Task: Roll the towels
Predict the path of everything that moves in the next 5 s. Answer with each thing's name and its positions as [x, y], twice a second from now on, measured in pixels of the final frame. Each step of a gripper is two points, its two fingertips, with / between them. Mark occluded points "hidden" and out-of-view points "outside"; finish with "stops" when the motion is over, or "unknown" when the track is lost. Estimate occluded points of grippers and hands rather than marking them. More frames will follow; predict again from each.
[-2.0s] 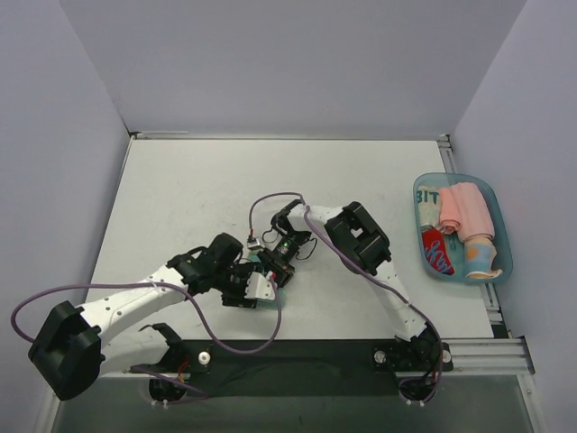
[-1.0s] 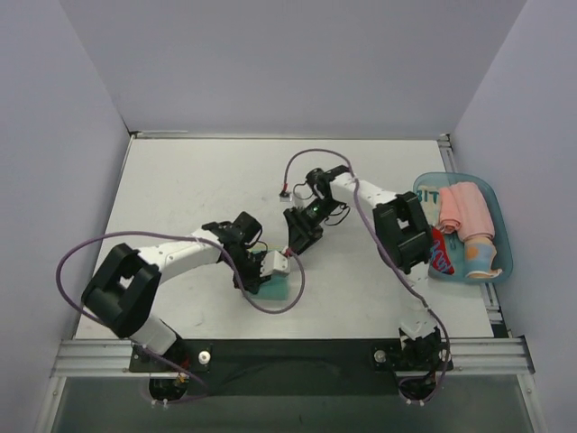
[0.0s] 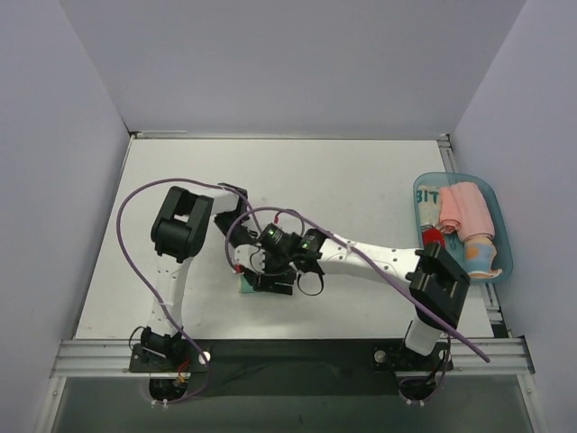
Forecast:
robot's left gripper: [255, 283]/[255, 284] [252, 282]/[252, 283] [213, 239]/[214, 242] [229, 266]/[230, 285] [255, 274]/[250, 292] [261, 280]/[259, 288] [262, 280]/[261, 285] [260, 281]/[261, 282] [258, 283]/[259, 283] [249, 272]/[251, 272] [207, 246]/[210, 249]
robot's right gripper: [276, 288]/[277, 266] [270, 283]/[270, 279] [266, 285]/[266, 281] [267, 288]/[268, 287] [270, 287]/[271, 287] [277, 261]/[281, 260] [314, 211]/[321, 201] [296, 261]/[298, 245] [277, 291]/[274, 274] [270, 281]/[269, 276] [270, 282]/[271, 279]

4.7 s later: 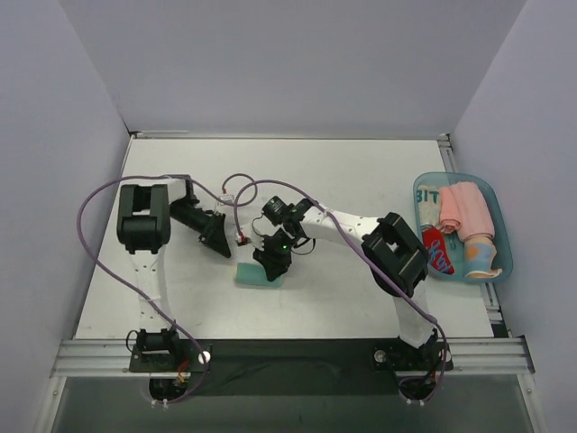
robot's left gripper: [229, 255]/[231, 256] [206, 248]/[210, 259] [248, 261]/[245, 284] [259, 274]/[257, 283] [261, 272]/[260, 279] [261, 270]/[260, 274] [258, 273]/[258, 277] [257, 274]/[257, 277] [256, 274]/[257, 276] [252, 271]/[252, 273] [223, 239]/[228, 250]
robot's right gripper: [269, 280]/[269, 276] [272, 282]/[272, 280] [272, 286]/[273, 285] [274, 282]/[275, 281] [297, 247]/[302, 244] [305, 273]/[309, 261] [279, 290]/[279, 273] [267, 281]/[269, 262] [266, 285]/[267, 265] [263, 283]/[263, 268] [273, 284]/[275, 272]

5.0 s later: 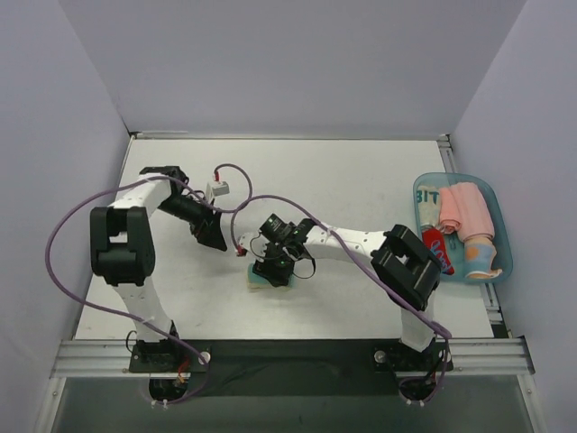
teal towel: [270, 275] [287, 269] [344, 217] [426, 240] [461, 255] [460, 256] [459, 256] [458, 256] [457, 255] [455, 254] hidden
robot's left gripper: [222, 237]/[227, 248] [198, 203]/[212, 220] [214, 179]/[233, 202] [230, 188]/[249, 210] [232, 188]/[251, 210] [231, 189]/[250, 210] [231, 195]/[250, 216] [231, 197]/[249, 217] [230, 196]/[249, 217] [220, 192]/[243, 206] [167, 221]/[193, 224]
robot's right gripper: [275, 284]/[277, 272] [289, 275]/[294, 265] [343, 226]/[352, 220] [448, 241]/[463, 240] [462, 260]/[477, 260] [463, 258]/[477, 257] [450, 261]/[463, 261] [447, 264]/[462, 265] [447, 259]/[469, 260] [446, 218]/[481, 220] [354, 226]/[383, 217]

